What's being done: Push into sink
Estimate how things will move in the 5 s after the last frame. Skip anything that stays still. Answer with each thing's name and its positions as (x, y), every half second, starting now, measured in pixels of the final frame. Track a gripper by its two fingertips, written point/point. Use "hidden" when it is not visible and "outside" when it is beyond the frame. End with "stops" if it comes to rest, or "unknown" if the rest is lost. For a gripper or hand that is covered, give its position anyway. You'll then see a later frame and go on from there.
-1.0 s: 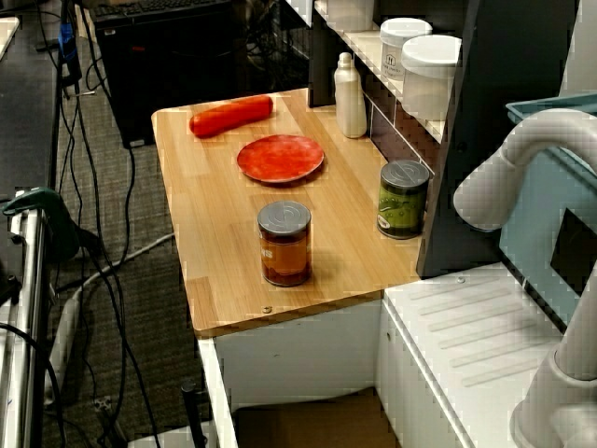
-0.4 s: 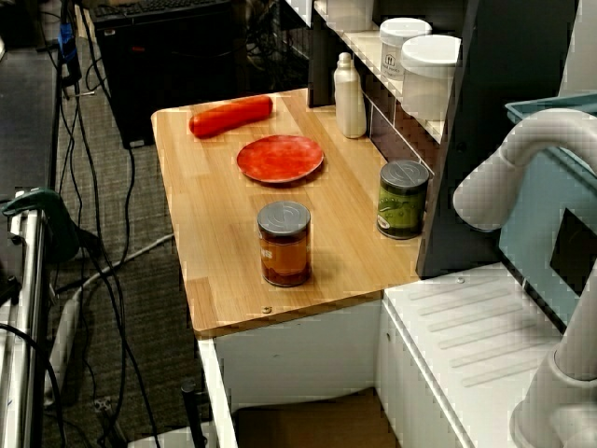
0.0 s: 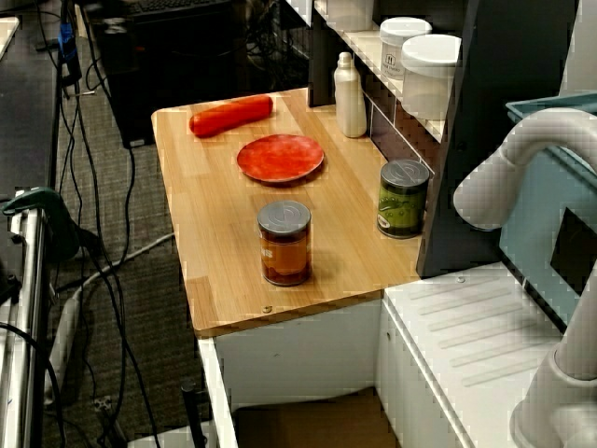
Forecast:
black robot gripper: (121, 72)/(104, 47) (224, 94)/(196, 68) (302, 119)/(269, 92) (276, 147)/(248, 118) (235, 174)/(213, 142) (246, 176)/(227, 150) (258, 177)/(241, 157) (263, 174)/(253, 168) (264, 179)/(255, 177) (265, 196)/(257, 194) (264, 220)/(256, 218)

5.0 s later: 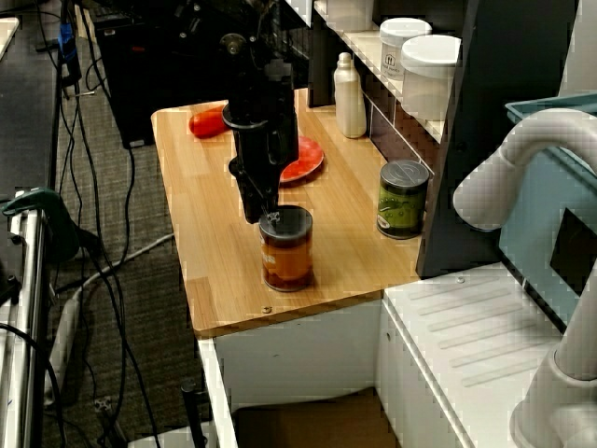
orange beans can: (286, 248) (292, 259) (295, 265) (295, 265) (295, 265) (303, 289) (343, 409) (366, 435) (370, 441) stops
black robot gripper: (264, 220)/(256, 218) (255, 238)/(247, 236) (249, 240)/(242, 237) (250, 216)/(242, 214) (261, 196)/(254, 194) (280, 229)/(272, 226) (264, 301)/(254, 293) (255, 267)/(245, 264) (254, 274)/(237, 246) (254, 275)/(236, 244) (254, 276)/(234, 242)

